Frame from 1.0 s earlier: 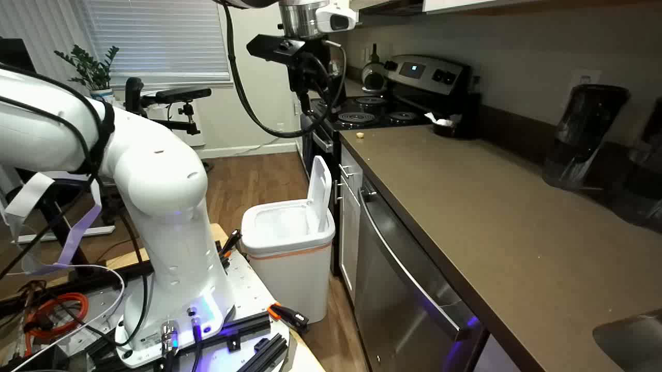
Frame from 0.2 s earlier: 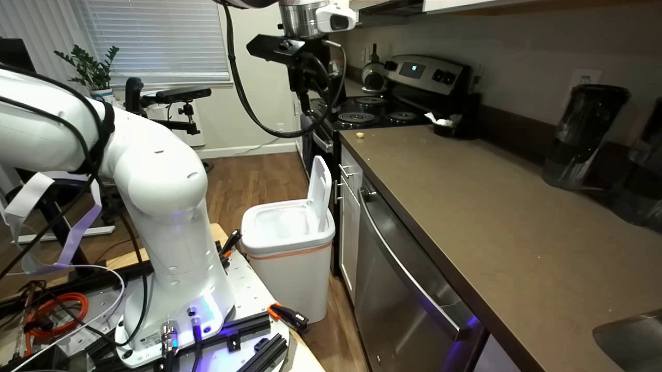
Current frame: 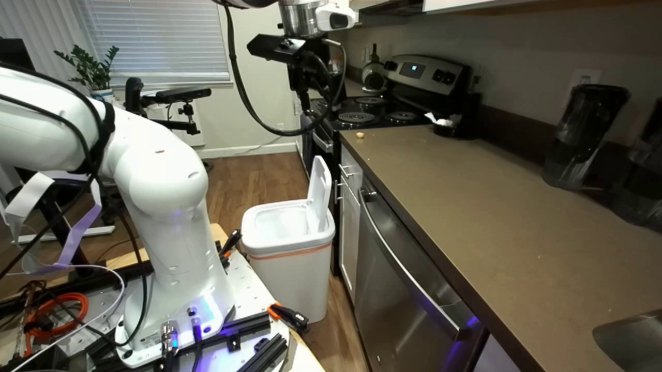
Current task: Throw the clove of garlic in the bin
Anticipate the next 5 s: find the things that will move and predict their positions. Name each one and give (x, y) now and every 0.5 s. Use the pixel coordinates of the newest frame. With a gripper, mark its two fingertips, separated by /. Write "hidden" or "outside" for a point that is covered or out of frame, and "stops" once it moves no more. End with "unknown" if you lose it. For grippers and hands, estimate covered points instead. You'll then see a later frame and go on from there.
gripper: (334, 120)/(308, 111) (339, 103)/(313, 99) (358, 101)/(332, 98) (365, 104)/(340, 101) (365, 104)/(341, 101) (362, 106)/(339, 103) (367, 105)/(344, 103) (368, 116)/(347, 113) (368, 126)/(348, 124) (365, 134)/(349, 131) (359, 137)/(352, 136)

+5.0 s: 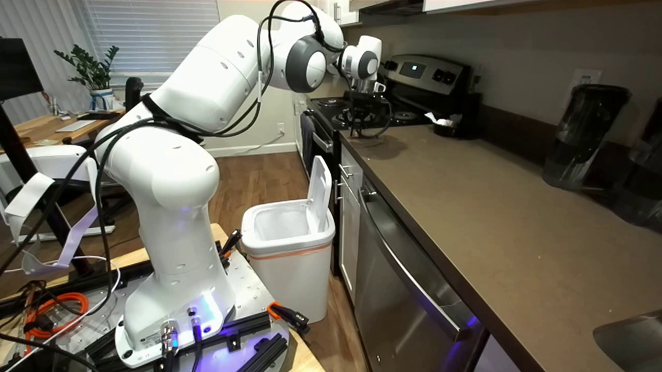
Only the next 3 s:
garlic clove: (357, 134) (346, 125) (322, 109) (303, 110) (289, 103) hidden hidden
gripper: (359, 137)/(352, 136) (351, 130)/(344, 129) (325, 112)/(318, 110) (306, 112)/(299, 110) (291, 105)/(284, 103) (285, 97)/(272, 95) (291, 93)/(267, 89)

